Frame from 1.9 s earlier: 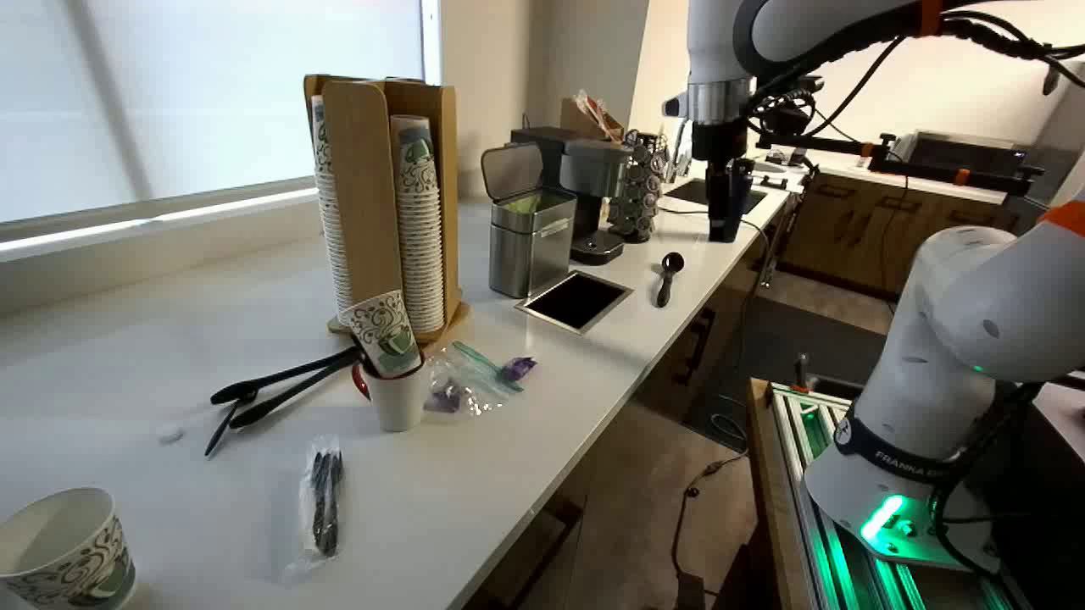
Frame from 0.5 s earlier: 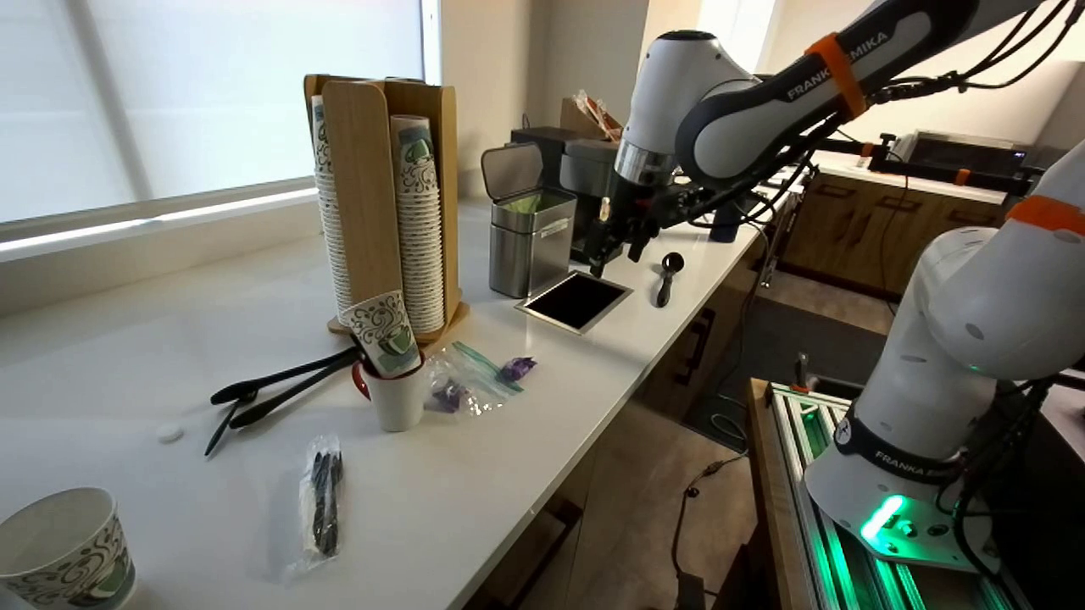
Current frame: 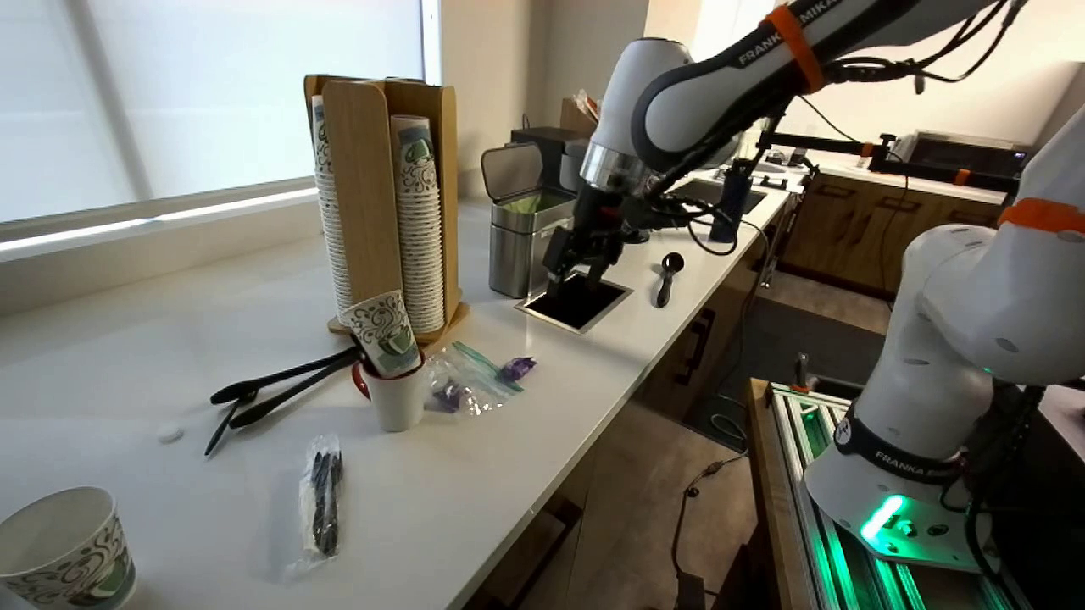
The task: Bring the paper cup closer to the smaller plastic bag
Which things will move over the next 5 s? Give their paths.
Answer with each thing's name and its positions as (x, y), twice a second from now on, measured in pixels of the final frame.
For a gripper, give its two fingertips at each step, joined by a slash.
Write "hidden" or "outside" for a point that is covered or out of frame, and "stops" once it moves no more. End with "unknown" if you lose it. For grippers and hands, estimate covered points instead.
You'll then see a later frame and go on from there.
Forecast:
patterned paper cup: (381, 332) (381, 332) (381, 332) (381, 332) (381, 332) (384, 333) (380, 334) (349, 320) (295, 305) (282, 333) (261, 349)
gripper: (587, 289)/(553, 297) (496, 285)/(462, 289) (483, 282)/(447, 284) (456, 287)/(415, 286) (429, 291)/(385, 286) (422, 312)/(391, 308) (380, 295)/(377, 294) (365, 284)/(363, 284) (291, 242)/(289, 241) (298, 272)/(297, 271) (270, 273)/(268, 272)

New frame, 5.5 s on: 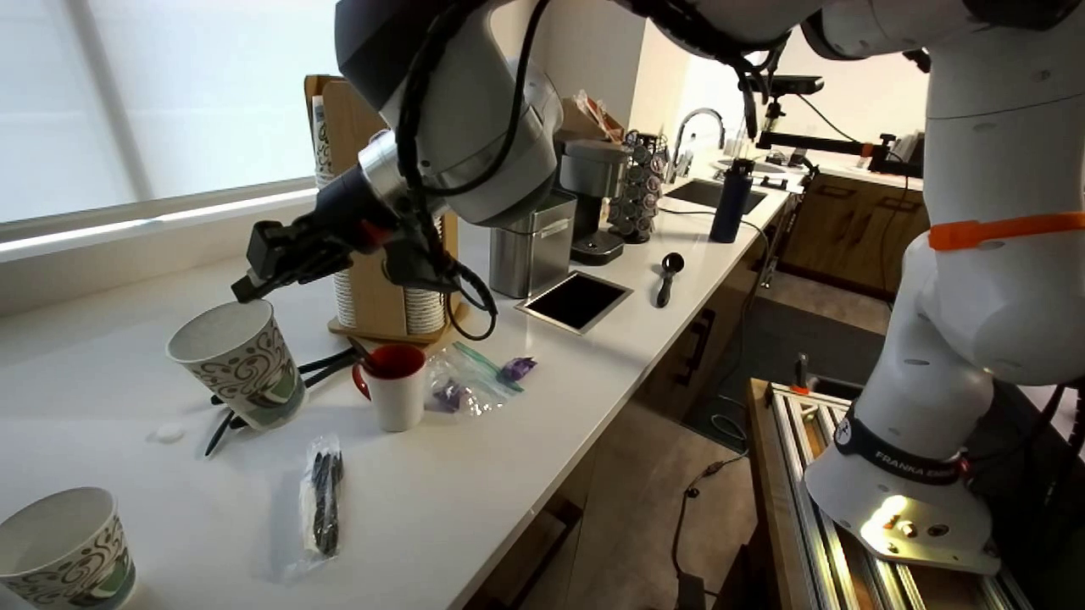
patterned paper cup: (241, 363) (223, 306) (237, 327) (271, 362) (305, 396) (316, 401) (327, 405) (335, 408) (328, 405) (245, 440) (230, 445)
gripper: (241, 296)/(240, 296) (229, 234)/(227, 234) (245, 265)/(243, 265) (249, 271)/(247, 271) (315, 337)/(313, 337) (319, 335)/(317, 335) (333, 329)/(331, 329) (349, 352)/(347, 352) (348, 350)/(346, 350) (276, 381)/(274, 381) (268, 385)/(266, 384)

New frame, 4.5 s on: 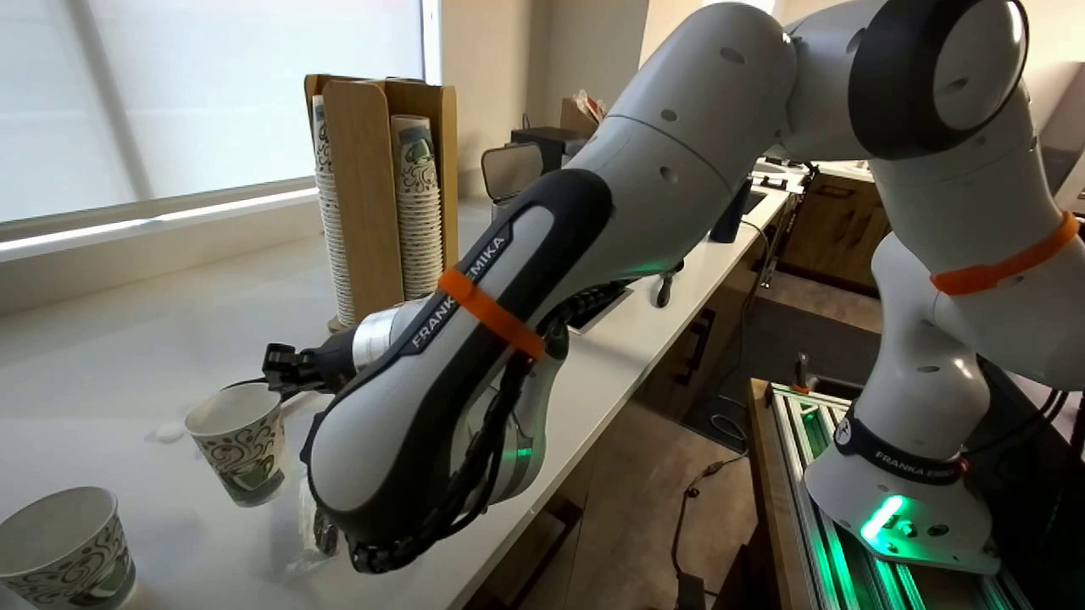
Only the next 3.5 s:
patterned paper cup: (239, 442) (229, 445) (237, 460) (245, 475) (251, 486) stops
gripper: (274, 383)/(272, 383) (266, 385)/(264, 385) (266, 411)/(263, 411) (280, 429)/(263, 429) (285, 402)/(223, 396) (309, 325)/(230, 315) (276, 302)/(187, 290) (326, 281)/(253, 279)

